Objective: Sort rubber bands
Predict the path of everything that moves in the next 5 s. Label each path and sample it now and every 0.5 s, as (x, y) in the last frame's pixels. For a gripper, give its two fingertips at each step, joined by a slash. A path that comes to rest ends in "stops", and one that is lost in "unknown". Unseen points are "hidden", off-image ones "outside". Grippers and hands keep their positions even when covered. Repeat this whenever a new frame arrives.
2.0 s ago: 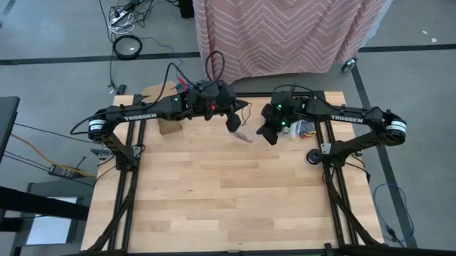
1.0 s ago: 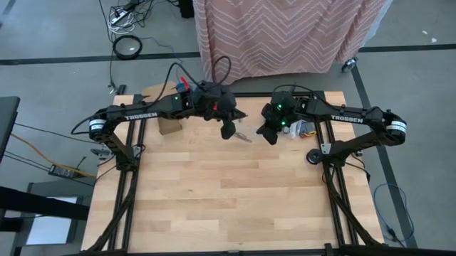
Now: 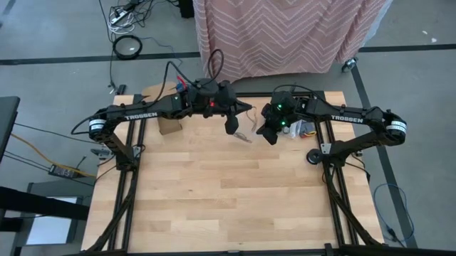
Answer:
thin dark rubber band: (252, 118) (250, 117) (248, 115) (247, 113) (248, 110) (248, 108) (250, 106) (252, 105) (254, 105) (253, 108) (250, 113)
clear zip bag of rubber bands: (246, 132) (246, 132) (246, 132) (247, 131) (250, 124) (254, 117) (255, 114) (255, 114) (255, 115) (254, 120) (251, 129)
robot's left gripper: (251, 107)/(251, 107) (250, 109)/(250, 109) (245, 105)/(245, 105) (247, 106)/(247, 106) (245, 93)/(245, 93) (245, 85)/(245, 85) (251, 86)/(251, 86) (253, 86)/(253, 86) (257, 92)/(257, 92) (257, 97)/(257, 97) (253, 114)/(253, 114)
robot's right gripper: (257, 132)/(257, 132) (257, 132)/(257, 132) (257, 133)/(257, 133) (257, 132)/(257, 132) (259, 123)/(259, 123) (262, 119)/(262, 119) (263, 117)/(263, 117) (262, 117)/(262, 117) (262, 117)/(262, 117) (258, 125)/(258, 125) (261, 137)/(261, 137)

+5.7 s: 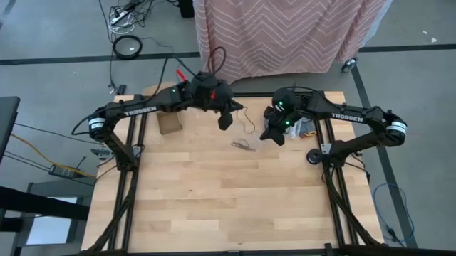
thin dark rubber band: (246, 119) (249, 123) (251, 133) (251, 148) (251, 154) (251, 154) (247, 153) (240, 141) (236, 129) (235, 126) (235, 124)
clear zip bag of rubber bands: (247, 141) (247, 140) (249, 135) (253, 128) (256, 123) (258, 121) (257, 124) (251, 132) (245, 136) (242, 136) (238, 136)
robot's left gripper: (242, 107)/(242, 107) (244, 120)/(244, 120) (248, 118)/(248, 118) (241, 129)/(241, 129) (247, 149)/(247, 149) (244, 151)/(246, 155) (241, 158)/(241, 158) (235, 132)/(235, 132) (234, 118)/(234, 118) (235, 114)/(235, 114) (234, 112)/(234, 112)
robot's right gripper: (261, 138)/(261, 138) (260, 138)/(260, 138) (260, 138)/(260, 138) (264, 134)/(264, 134) (270, 112)/(270, 112) (270, 115)/(270, 115) (266, 124)/(266, 124) (259, 131)/(259, 131) (250, 140)/(250, 140) (242, 137)/(242, 137) (242, 138)/(242, 138)

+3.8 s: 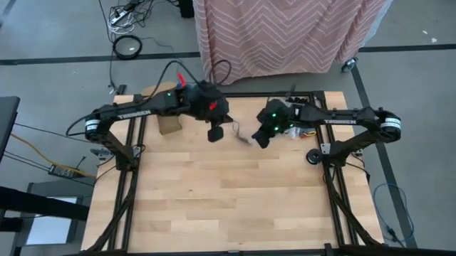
thin dark rubber band: (236, 129) (235, 127) (235, 125) (234, 123) (234, 122) (234, 122) (233, 122) (231, 124) (227, 128) (224, 129) (221, 120)
clear zip bag of rubber bands: (246, 136) (243, 136) (240, 136) (237, 137) (237, 137) (237, 137) (237, 137) (235, 137) (229, 136) (226, 132) (223, 113)
robot's left gripper: (233, 122)/(233, 122) (235, 116)/(235, 116) (234, 112)/(234, 112) (234, 112)/(234, 112) (234, 111)/(234, 111) (234, 111)/(234, 111) (234, 110)/(234, 110) (231, 113)/(231, 113) (226, 119)/(226, 119) (224, 118)/(225, 120) (228, 108)/(229, 114)
robot's right gripper: (253, 136)/(253, 136) (243, 139)/(243, 139) (242, 138)/(242, 138) (242, 138)/(242, 138) (242, 139)/(242, 139) (242, 139)/(242, 139) (242, 139)/(242, 139) (242, 139)/(242, 139) (238, 138)/(238, 138) (237, 136)/(237, 136) (231, 117)/(231, 116)

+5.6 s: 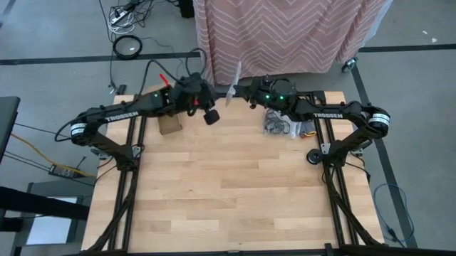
thin dark rubber band: (229, 98) (230, 95) (230, 96) (229, 98) (227, 103) (224, 108) (215, 116) (215, 126) (217, 129) (220, 131) (223, 132)
clear zip bag of rubber bands: (232, 85) (234, 82) (234, 82) (234, 85) (232, 92) (229, 100) (218, 111) (218, 122) (220, 125) (221, 126) (223, 128)
robot's left gripper: (219, 94)/(221, 97) (224, 88)/(227, 95) (229, 86)/(232, 94) (229, 85)/(232, 92) (230, 88)/(230, 88) (224, 93)/(224, 93) (218, 102)/(218, 102) (216, 119)/(216, 119) (220, 121)/(220, 121) (224, 124)/(224, 124) (225, 122)/(225, 122)
robot's right gripper: (234, 86)/(234, 86) (235, 82)/(235, 83) (235, 82)/(235, 82) (234, 83)/(234, 83) (233, 85)/(233, 85) (231, 95)/(231, 95) (232, 117)/(231, 113) (229, 124)/(228, 117) (228, 123)/(228, 117) (228, 123)/(228, 119) (228, 122)/(228, 122)

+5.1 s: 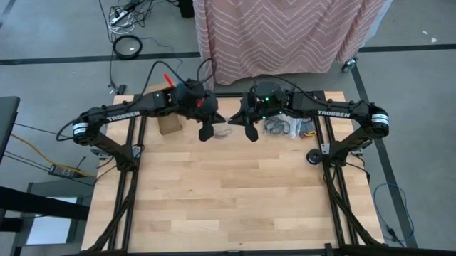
thin dark rubber band: (223, 132) (216, 122) (213, 115) (234, 115) (261, 117) (272, 118) stops
clear zip bag of rubber bands: (223, 128) (217, 119) (215, 111) (232, 107) (262, 112) (276, 115) stops
robot's left gripper: (225, 120)/(225, 120) (218, 105)/(218, 105) (212, 100)/(212, 101) (208, 101)/(209, 107) (209, 101)/(210, 108) (210, 103)/(211, 109) (209, 101)/(210, 107) (199, 97)/(200, 102) (168, 92)/(169, 97) (103, 93)/(104, 98) (120, 100)/(121, 104)
robot's right gripper: (229, 123)/(229, 122) (230, 123)/(230, 123) (233, 119)/(233, 119) (244, 123)/(245, 123) (276, 129)/(277, 129) (284, 131)/(285, 131) (281, 115)/(285, 116) (296, 98)/(298, 98) (379, 83)/(377, 79) (451, 99)/(448, 91) (404, 99)/(401, 92)

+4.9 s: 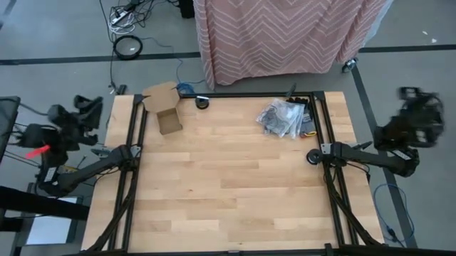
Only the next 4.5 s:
robot's left gripper: (105, 96)/(106, 101) (164, 118)/(164, 120) (173, 127)/(173, 129) (172, 125)/(173, 126) stops
robot's right gripper: (439, 102)/(436, 94) (327, 108)/(324, 105) (306, 115)/(304, 114) (303, 121)/(301, 119) stops

